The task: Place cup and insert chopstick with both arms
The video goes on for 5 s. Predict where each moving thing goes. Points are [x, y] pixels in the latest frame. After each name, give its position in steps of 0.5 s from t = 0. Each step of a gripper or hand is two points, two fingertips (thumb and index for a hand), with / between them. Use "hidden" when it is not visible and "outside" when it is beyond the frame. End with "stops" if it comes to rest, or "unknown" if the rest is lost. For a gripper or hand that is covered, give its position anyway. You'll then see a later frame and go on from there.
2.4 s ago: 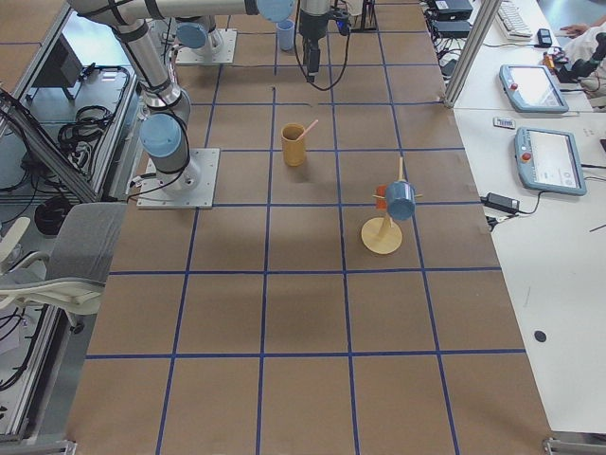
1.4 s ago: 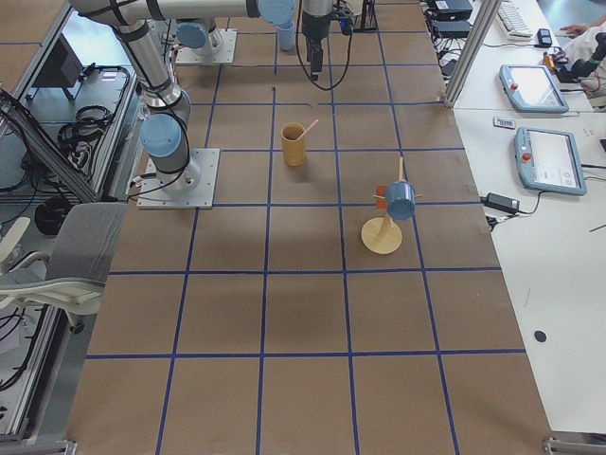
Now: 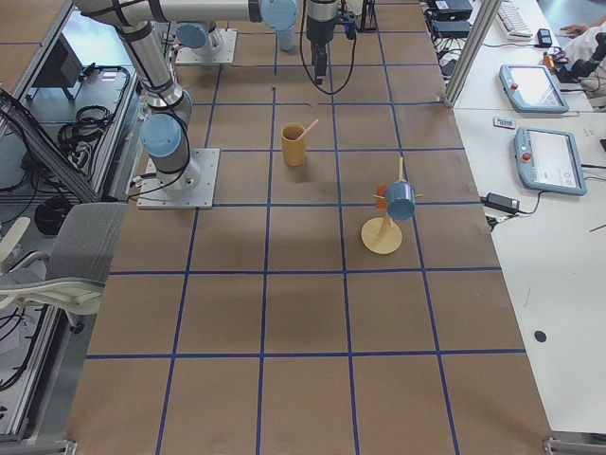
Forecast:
light blue cup: [286, 35] hidden hidden hidden hidden hidden hidden hidden hidden [315, 42] [345, 59]
pink chopstick: [302, 136] [302, 136] [302, 136] [302, 136] [302, 136] [301, 137] [300, 137] [304, 130] [309, 120] [315, 110] [322, 96]
robot's left gripper: outside outside outside outside [309, 7]/[309, 20] [290, 21]/[290, 35] [283, 25]/[285, 38] [286, 33]/[286, 36] [298, 36]/[298, 37] [315, 42]/[315, 42] [353, 53]/[354, 54]
robot's right gripper: [316, 65]/[318, 84] [320, 71]/[322, 90] [330, 99]/[327, 118] [316, 114]/[312, 133] [311, 124]/[309, 133] [312, 124]/[310, 131] [313, 124]/[312, 128] [320, 118]/[320, 120] [323, 110]/[323, 112] [331, 90]/[330, 92] [339, 70]/[339, 72]

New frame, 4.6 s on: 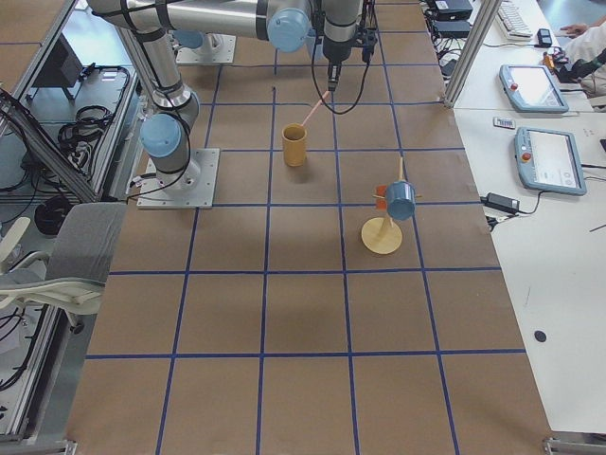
light blue cup: [315, 42] [350, 62] [361, 83] [361, 91] stops
pink chopstick: [315, 108] [323, 94] [329, 92] [330, 88] [336, 83] [343, 78] [356, 63] [365, 56] [365, 64] [360, 77] [357, 85]
person's hand: [567, 35]/[561, 29] [567, 35]/[561, 29] [567, 35]/[561, 29] [567, 35]/[561, 29] [567, 35]/[561, 29] [567, 35]/[561, 29] [572, 28]/[557, 23] [576, 24]/[555, 18] outside outside outside
robot's left gripper: [320, 42]/[320, 42] [357, 57]/[358, 57] [367, 80]/[368, 81] [364, 83]/[369, 86] [366, 60]/[381, 69] [363, 21]/[378, 26] outside/[341, 1] outside outside stops
robot's right gripper: [333, 87]/[332, 89] [339, 69]/[339, 71] [343, 68]/[344, 70] [343, 63]/[343, 65] [340, 58]/[340, 60] [351, 53]/[351, 55] [365, 35]/[366, 37] [370, 28]/[371, 30] [371, 35]/[372, 37] [368, 34]/[371, 42] [344, 36]/[350, 51]

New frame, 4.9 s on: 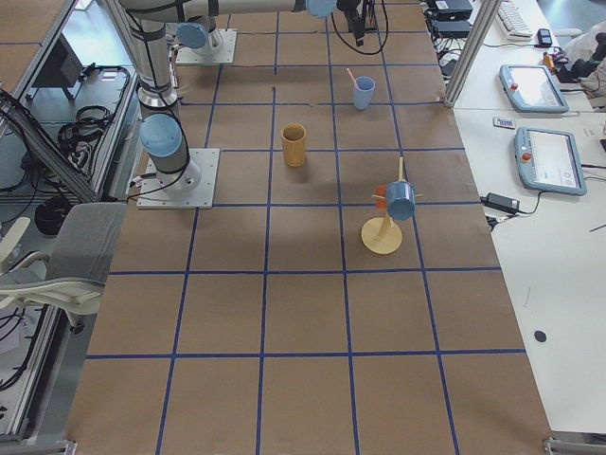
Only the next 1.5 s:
robot's right gripper: [354, 30]/[361, 45] [325, 52]/[330, 67] [325, 61]/[328, 77] [324, 63]/[325, 80]

